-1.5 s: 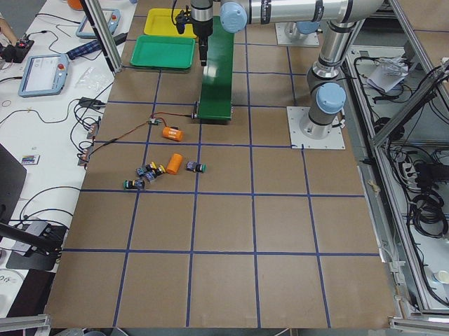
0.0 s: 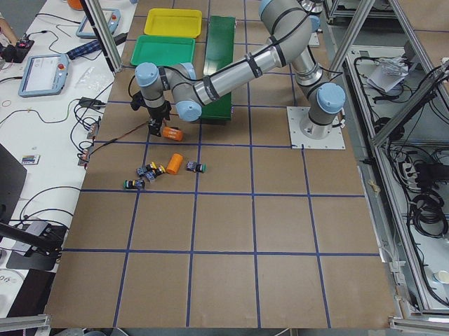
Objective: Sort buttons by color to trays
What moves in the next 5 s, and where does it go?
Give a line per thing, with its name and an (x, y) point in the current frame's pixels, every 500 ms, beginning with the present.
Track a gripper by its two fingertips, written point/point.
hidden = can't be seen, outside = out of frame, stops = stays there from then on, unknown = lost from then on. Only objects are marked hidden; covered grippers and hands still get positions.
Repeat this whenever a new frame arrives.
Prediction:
orange cylinder with white print: (173, 133) (173, 133) (173, 133) (173, 134) (177, 128) (182, 122) (190, 113) (215, 94) (217, 93) stops
robot's left gripper: (160, 137)/(168, 122) (159, 132)/(167, 117) (162, 132)/(169, 117) (167, 136)/(174, 121) (170, 142)/(177, 127) (175, 139)/(179, 130) (186, 119)/(193, 112) (212, 99)/(221, 94) (219, 98)/(228, 95) (211, 95)/(227, 89) (191, 116)/(207, 105)

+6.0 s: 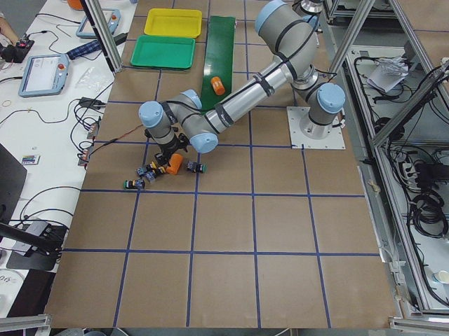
orange cylinder with white print: (217, 85) (217, 83) (217, 81) (217, 78) (217, 76) hidden hidden hidden hidden hidden (218, 65)
plain orange cylinder: (174, 163) (174, 163) (174, 163) (174, 163) (174, 163) (174, 163) (174, 163) (174, 163) (175, 164) (175, 164) (181, 156)
green push button: (196, 167) (196, 167) (198, 159) (201, 149) (214, 107) hidden hidden hidden hidden hidden (218, 86)
robot's left gripper: (171, 166)/(186, 152) (185, 173)/(193, 156) (192, 173)/(197, 161) (199, 149)/(201, 141) (214, 111)/(214, 104) (216, 100)/(217, 93) (205, 103)/(208, 87) (179, 132)/(191, 117) (166, 159)/(185, 152) (169, 163)/(186, 157) (172, 162)/(182, 159)
robot's right gripper: outside (222, 2)/outside stops

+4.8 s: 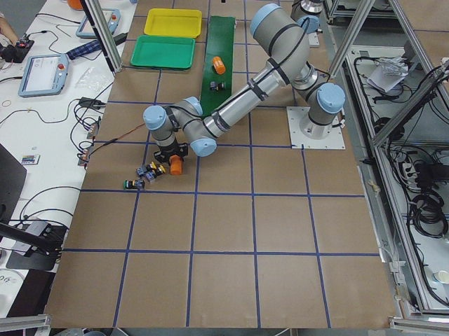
orange cylinder with white print: (218, 65) hidden hidden hidden hidden hidden hidden (220, 50) (220, 48) (220, 46) (220, 45)
plain orange cylinder: (175, 165) (192, 136) (206, 114) (214, 105) (217, 101) (217, 99) (217, 96) (217, 94) (217, 91) (217, 89) (218, 87)
green push button: (218, 86) hidden hidden (219, 78) (219, 77) (219, 74) (219, 72) (220, 70) (220, 68) (220, 65) (220, 63)
yellow push button: (156, 173) (156, 173) (156, 173) (156, 173) (156, 173) (156, 173) (156, 173) (156, 173) (156, 174) (156, 177) (176, 153)
robot's left gripper: (170, 164)/(183, 160) (183, 144)/(193, 140) (203, 108)/(213, 106) (212, 101)/(221, 99) (201, 103)/(218, 98) (177, 128)/(192, 114) (160, 160)/(165, 142) (161, 178)/(162, 160) (162, 186)/(163, 168) (161, 185)/(161, 173) (169, 171)/(169, 165)

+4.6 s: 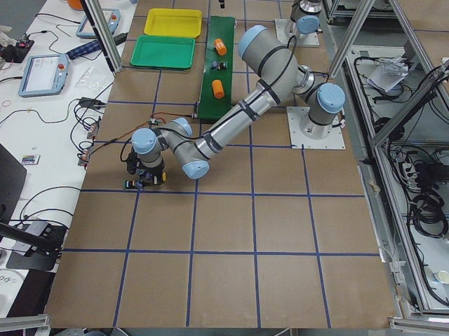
orange cylinder with white print: (220, 46) (220, 44) (220, 43) hidden hidden (220, 37) (221, 36) (221, 34) (221, 32) stops
plain orange cylinder: (217, 89) (218, 87) (218, 85) hidden hidden hidden (218, 76) (218, 73) (218, 71) (218, 69) (219, 67)
green push button: (220, 65) (220, 63) (220, 61) hidden hidden hidden (221, 54) (221, 52) (221, 49) stops
yellow push button: (156, 177) (179, 150) (201, 122) (215, 96) hidden hidden hidden (220, 87) (220, 85) (220, 83) hidden
yellow push button: (147, 169) (147, 169) (147, 169) (147, 169) (147, 169) (147, 169) (147, 169) (147, 169) (150, 163) (164, 146) (187, 121)
robot's left gripper: (160, 183)/(161, 174) (174, 168)/(174, 161) (206, 128)/(204, 123) (220, 99)/(220, 94) (217, 102)/(217, 89) (173, 127)/(174, 111) (148, 168)/(148, 150) (149, 175)/(148, 158) (151, 176)/(150, 162) (169, 147)/(169, 141) (207, 110)/(207, 104)
robot's right gripper: (222, 9)/outside (223, 9)/outside (222, 9)/outside (222, 9)/outside (222, 9)/outside (220, 9)/outside (220, 9)/outside (220, 9)/outside (220, 9)/outside (220, 11)/(223, 2) (214, 15)/(217, 6)

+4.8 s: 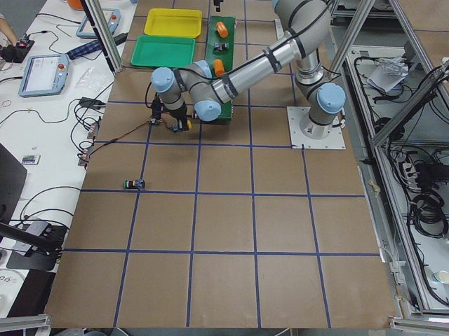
orange cylinder with white print: (222, 29) (222, 28) (222, 26) (222, 24) (222, 22) (222, 21) (222, 18) (223, 16) (223, 14) (223, 12) hidden
plain orange cylinder: (219, 68) (219, 66) (219, 63) (219, 61) (219, 59) (219, 57) (219, 55) hidden hidden hidden hidden
green push button: (222, 46) hidden hidden hidden hidden (221, 37) (212, 27) (201, 26) (192, 32) (184, 38) (183, 41)
yellow push button: (182, 125) (198, 112) (215, 98) (218, 93) (219, 91) (219, 88) (219, 86) (219, 83) (219, 81) (220, 78) (220, 76)
green push button: (134, 184) (134, 184) (134, 184) (134, 184) (134, 184) (134, 184) (134, 184) (152, 164) (180, 133) (208, 102) (213, 96)
robot's left gripper: (197, 121)/(197, 115) (220, 95)/(219, 90) (219, 99)/(220, 90) (196, 126)/(195, 110) (156, 167)/(155, 149) (142, 194)/(142, 175) (144, 189)/(143, 180) (158, 146)/(158, 140) (195, 110)/(195, 105) (217, 101)/(217, 96) (220, 96)/(220, 91)
robot's right gripper: (216, 13)/(219, 4) (215, 22)/(217, 12) (216, 31)/(218, 22) (218, 37)/(220, 28) (219, 41)/(220, 34) (218, 40)/(219, 36) (208, 28)/(208, 24) (186, 27)/(187, 22) (179, 37)/(180, 33) (180, 41)/(181, 37) (179, 39)/(181, 31)

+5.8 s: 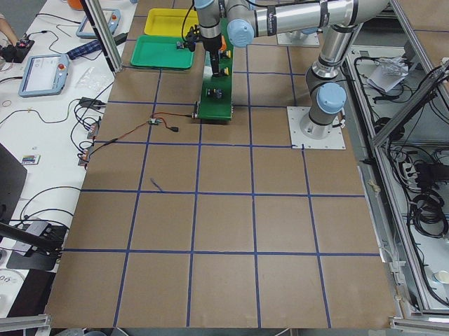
plain orange cylinder: (220, 43) (221, 41) (221, 39) (221, 37) (221, 36) (221, 34) (221, 32) (222, 30) (222, 28) stops
yellow push button: (222, 55) (222, 53) (223, 51) (223, 48) (223, 46) (223, 44) (223, 42) (223, 41) (223, 39) hidden hidden
yellow push button: (220, 71) (220, 70) (220, 68) (220, 65) (221, 63) (221, 60) (221, 59) (221, 57) (221, 55) stops
green push button: (214, 92) (214, 91) (214, 89) (214, 86) (215, 83) (215, 81) (215, 78) (215, 76) (215, 74) stops
robot's left gripper: (217, 78)/(216, 64) (214, 69)/(213, 55) (211, 69)/(209, 56) (218, 66)/(216, 52) (218, 70)/(215, 57) (216, 69)/(213, 56) (215, 68)/(212, 55) (213, 66)/(210, 52) stops
robot's right gripper: (195, 13)/(197, 3) (201, 7)/outside (203, 10)/(206, 1) (205, 14)/(207, 5) (208, 26)/(210, 17) (210, 36)/(212, 28) (214, 42)/(216, 34) (216, 43)/(217, 37) (214, 39)/(215, 36) (195, 21)/(196, 18) (180, 13)/(181, 10)

